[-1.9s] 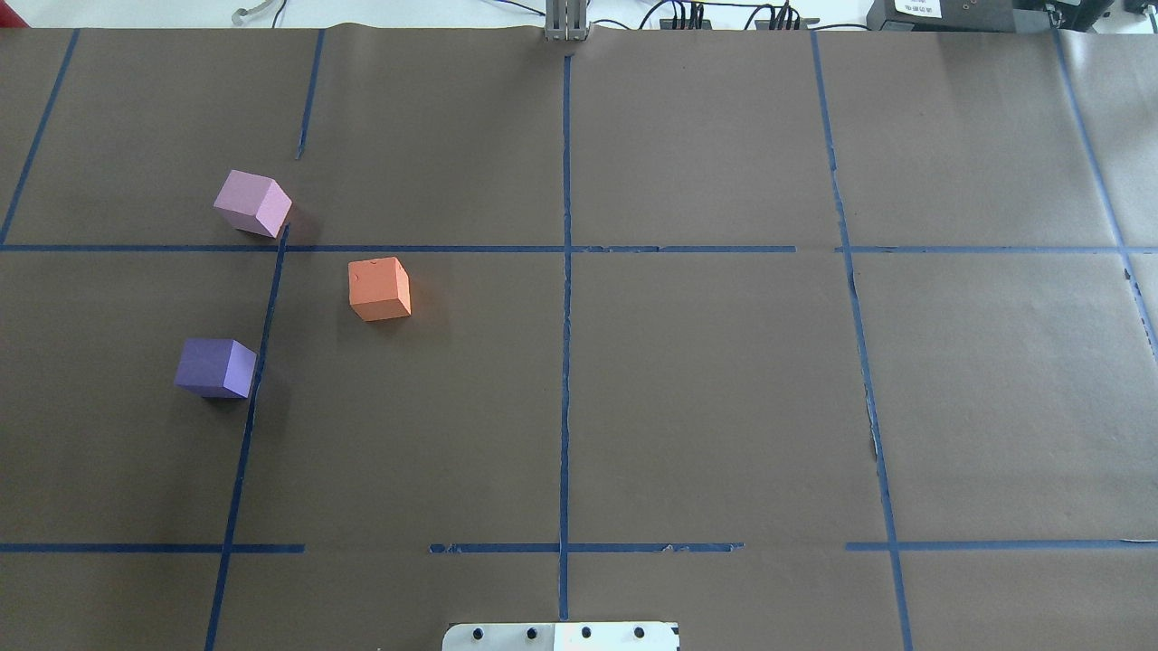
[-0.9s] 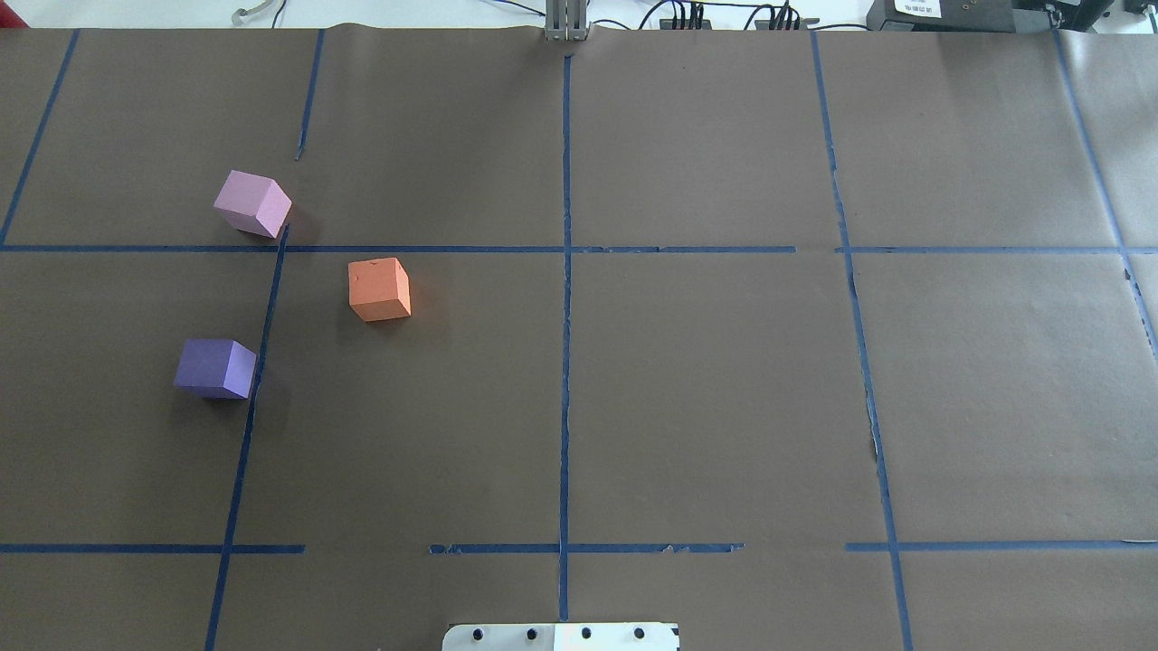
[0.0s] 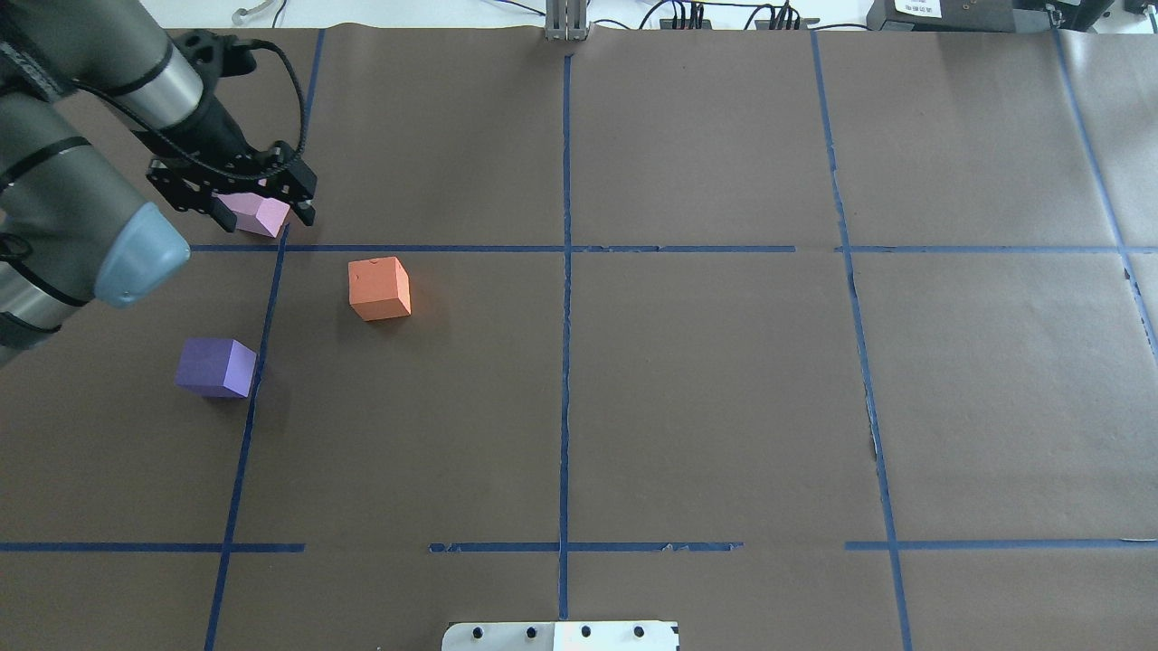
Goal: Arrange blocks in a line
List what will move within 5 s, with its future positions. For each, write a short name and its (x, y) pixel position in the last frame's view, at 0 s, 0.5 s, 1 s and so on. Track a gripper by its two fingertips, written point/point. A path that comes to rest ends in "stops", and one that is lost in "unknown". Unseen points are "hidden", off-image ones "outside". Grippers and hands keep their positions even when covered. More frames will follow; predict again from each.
orange block: (380, 289) (380, 289) (380, 289) (380, 289) (380, 289) (382, 288) (357, 266) (275, 239) (218, 233) (217, 244) (216, 255)
robot's left gripper: (257, 239)/(327, 233) (311, 260)/(380, 248) (329, 281)/(396, 268) (341, 294)/(406, 280) (347, 295)/(411, 282) (365, 298)/(408, 289) (347, 271)/(389, 263) (259, 228)/(309, 227) (153, 236)/(200, 241) (161, 246)/(203, 246) (201, 263)/(240, 263)

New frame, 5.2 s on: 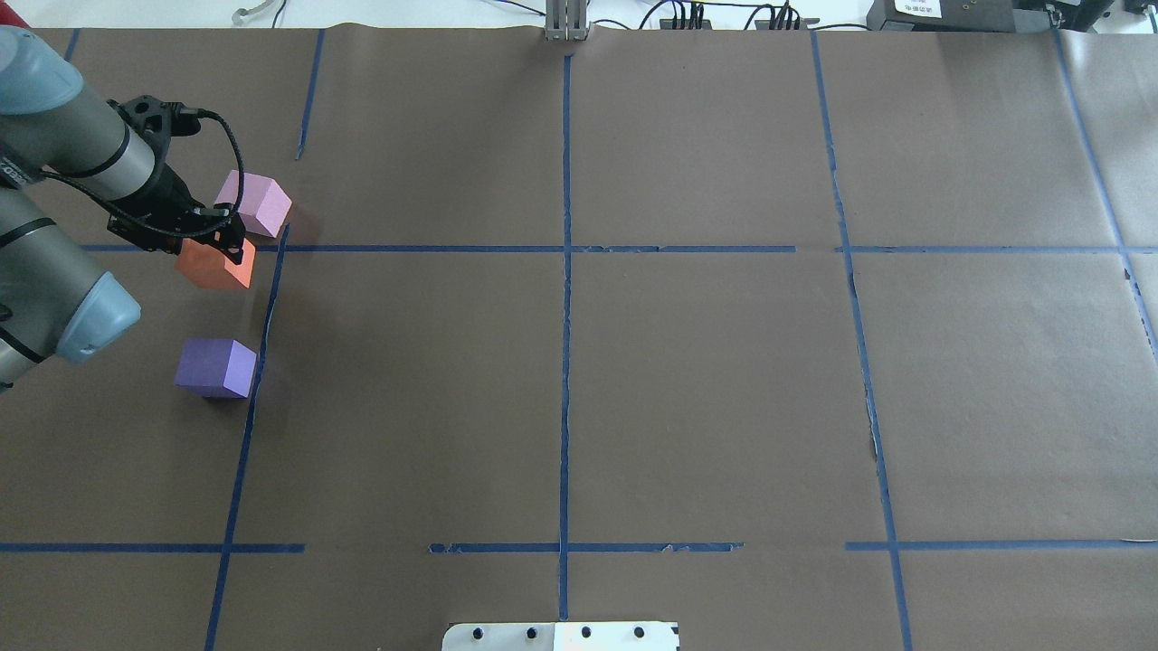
orange block: (215, 260) (223, 272) (225, 273) (230, 273) stops
robot's left gripper: (205, 269)/(244, 268) (209, 276)/(247, 276) (212, 276)/(249, 276) (217, 278)/(255, 277) (202, 276)/(265, 275) (165, 232)/(232, 228) outside/(68, 151) outside outside outside outside

